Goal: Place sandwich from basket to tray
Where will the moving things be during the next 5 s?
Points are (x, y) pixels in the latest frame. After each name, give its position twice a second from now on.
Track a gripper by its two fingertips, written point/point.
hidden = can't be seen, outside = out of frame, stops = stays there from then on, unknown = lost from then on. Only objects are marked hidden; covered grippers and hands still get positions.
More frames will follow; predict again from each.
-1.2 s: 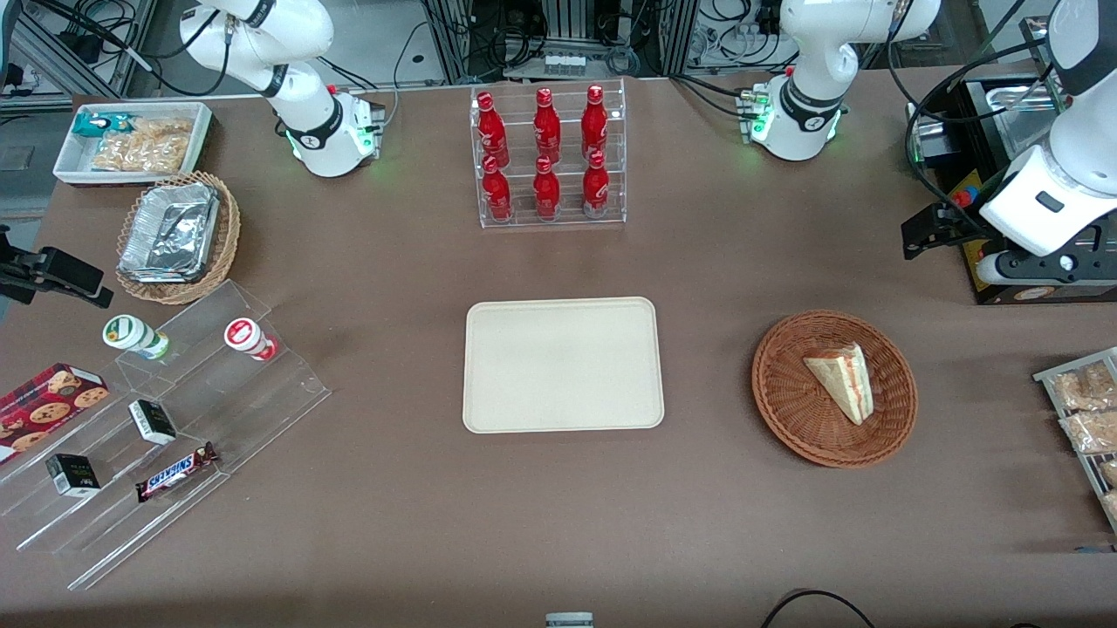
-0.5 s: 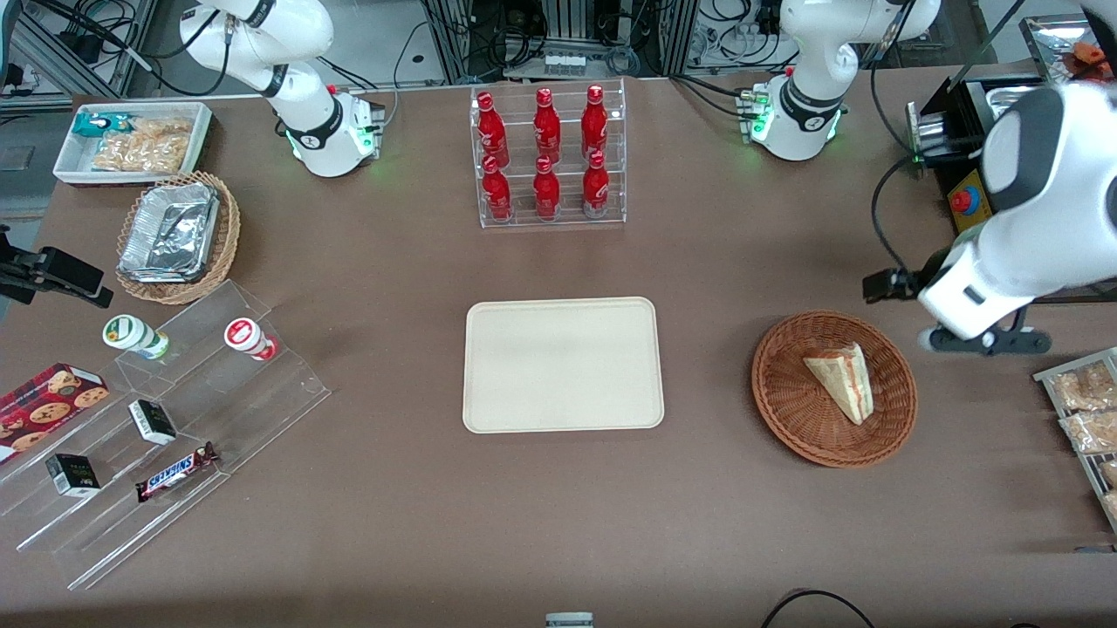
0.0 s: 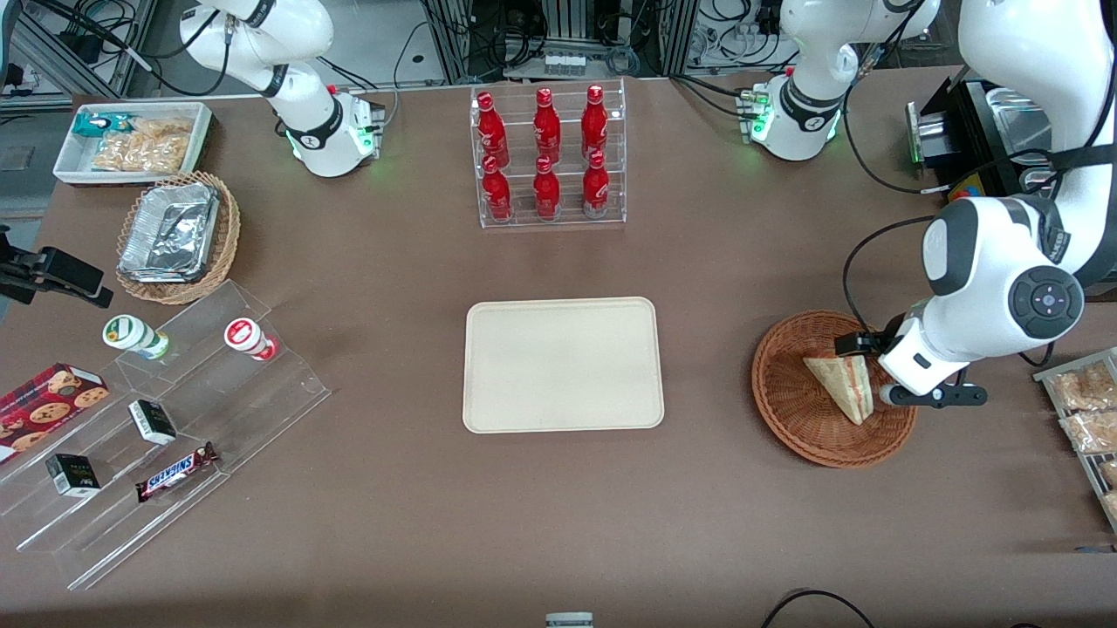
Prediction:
triangular sandwich: (843, 380) (843, 380) (843, 380) (843, 380) (842, 386) (750, 373) (638, 356) (583, 348) (570, 350) stops
gripper: (842, 350)/(897, 350) (840, 373)/(887, 360) (832, 376)/(870, 352) (825, 379)/(856, 353) (835, 374)/(846, 366) (771, 355)/(779, 353) (634, 330)/(642, 330) (576, 322)/(583, 321) (568, 331)/(575, 330) (553, 339)/(583, 334) (576, 323)/(625, 312)

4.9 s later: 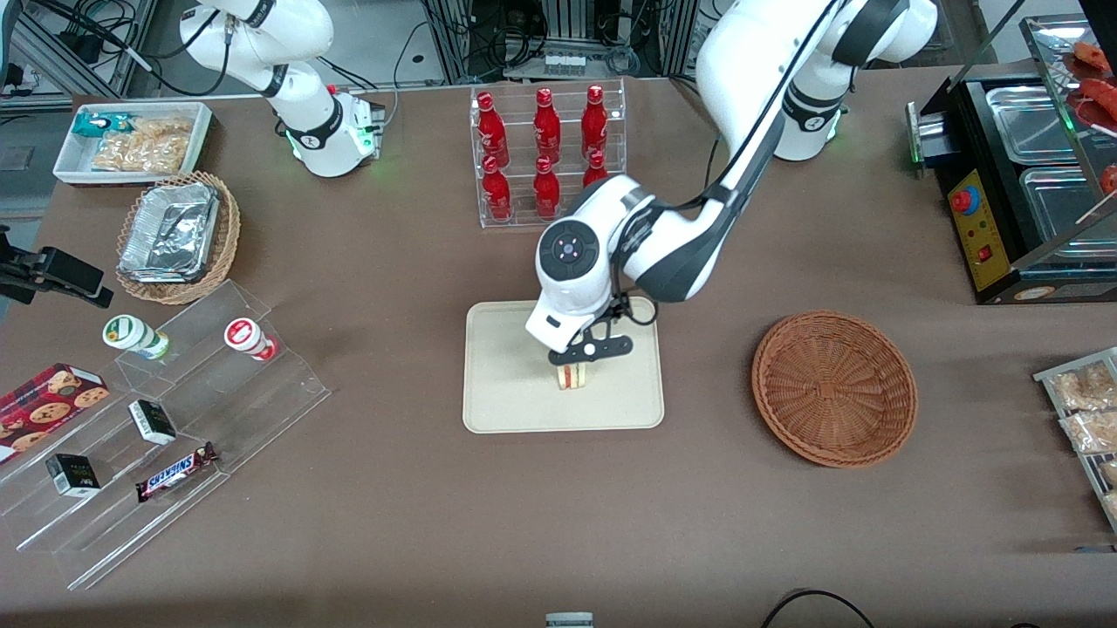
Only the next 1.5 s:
gripper: (563, 329)/(612, 320) (624, 337)/(676, 321) (686, 331)/(741, 316) (770, 287)/(831, 282)

